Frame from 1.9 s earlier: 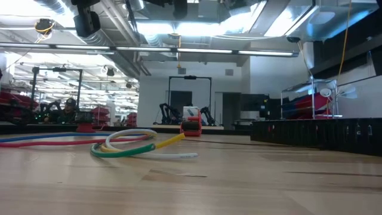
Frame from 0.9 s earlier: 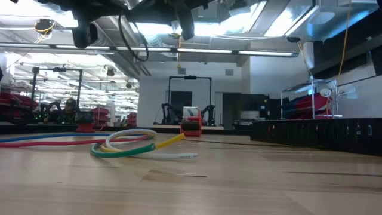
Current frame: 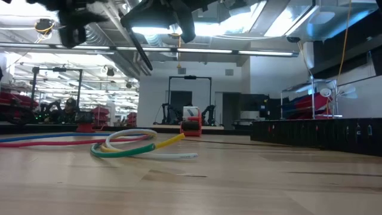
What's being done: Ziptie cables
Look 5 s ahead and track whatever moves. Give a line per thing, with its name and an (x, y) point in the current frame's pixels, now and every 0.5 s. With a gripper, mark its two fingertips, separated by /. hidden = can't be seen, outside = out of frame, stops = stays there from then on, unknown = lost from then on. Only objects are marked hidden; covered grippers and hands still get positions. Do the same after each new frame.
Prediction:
black zip tie: (137, 41) (137, 41) (134, 38) (131, 36) (142, 76) (158, 131) stops
black zip tie: (246, 144) (246, 144) (246, 144) (246, 144) (246, 144) (246, 144) (246, 144) (244, 110) (184, 21) (175, 8) (178, 23)
robot's left gripper: (107, 22)/(106, 6) (125, 26)/(123, 12) (127, 10)/(127, 9) (123, 1)/outside (104, 41)/(103, 28) (97, 60)/(97, 51) (106, 63)/(107, 55) (127, 28)/(128, 17) outside outside (157, 23)/(157, 17)
robot's right gripper: (125, 16)/(125, 16) (125, 15)/(125, 15) (126, 16)/(126, 16) (132, 40)/(131, 39) (173, 43)/(175, 46) (246, 105)/(244, 109) (278, 151)/(273, 149) (268, 104)/(268, 104) (209, 26)/(209, 26) (197, 19)/(197, 19) (204, 34)/(204, 34)

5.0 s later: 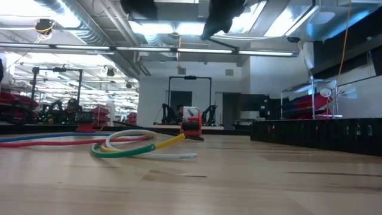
black zip tie: (178, 23) (181, 53) (177, 49) (174, 45) (170, 41) hidden hidden hidden hidden hidden hidden
robot's left gripper: (157, 23)/(157, 17) (179, 23)/(178, 18) (171, 45)/(169, 41) (173, 22)/(171, 19) (173, 46)/(171, 40) (175, 47)/(175, 45) (176, 25)/(176, 25) outside outside outside outside
robot's right gripper: (204, 34)/(204, 34) (214, 58)/(214, 58) (205, 49)/(205, 49) (209, 51)/(209, 51) (208, 50)/(208, 50) (207, 49)/(207, 49) (214, 12)/(215, 15) outside outside outside outside

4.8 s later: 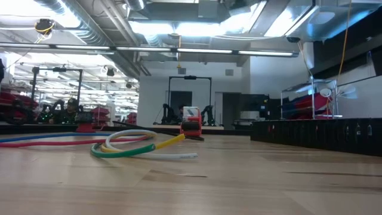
black zip tie: hidden hidden hidden hidden hidden hidden (142, 4) (143, 4) (143, 4) hidden (156, 6)

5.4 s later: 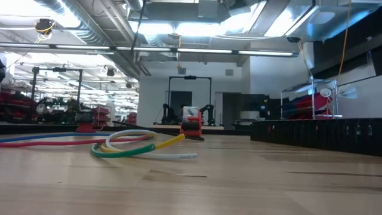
black zip tie: (138, 21) (142, 27) (144, 31) (142, 28) (140, 27) (136, 24) (133, 19) (135, 9) hidden hidden hidden

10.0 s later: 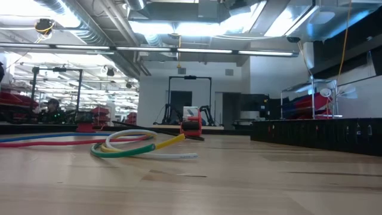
black zip tie: (158, 131) (158, 131) (158, 131) (158, 131) (158, 131) (158, 131) (159, 132) (160, 132) (168, 133) (176, 134) (180, 134)
black zip tie: hidden hidden hidden (141, 3) (132, 19) (123, 32) (125, 27) (127, 23) (129, 20) (131, 17) (133, 15)
red cable: (73, 142) (73, 142) (73, 142) (73, 142) (73, 142) (73, 142) (73, 142) (73, 142) (73, 138) (73, 133) (73, 131)
blue cable: (69, 135) (69, 135) (69, 135) (69, 135) (69, 135) (69, 134) (70, 133) (70, 131) (71, 128) (71, 124) (72, 122)
green cable: (118, 151) (118, 151) (118, 151) (118, 151) (118, 151) (117, 151) (117, 151) (117, 152) (112, 152) (107, 152) (104, 152)
white cable: (142, 147) (142, 147) (142, 147) (142, 147) (142, 147) (142, 147) (143, 147) (143, 148) (147, 148) (152, 149) (154, 149)
robot's left gripper: outside outside outside outside (132, 19)/(132, 19) (109, 54)/(109, 54) (107, 47)/(107, 47) (121, 39)/(121, 39) (135, 22)/(135, 22) (132, 27)/(132, 27) (128, 32)/(128, 32)
robot's right gripper: outside outside outside outside outside (174, 45)/(179, 51) (148, 111)/(162, 116) (157, 134)/(162, 134) (171, 59)/(171, 59) (167, 75)/(171, 77) (159, 133)/(168, 133)

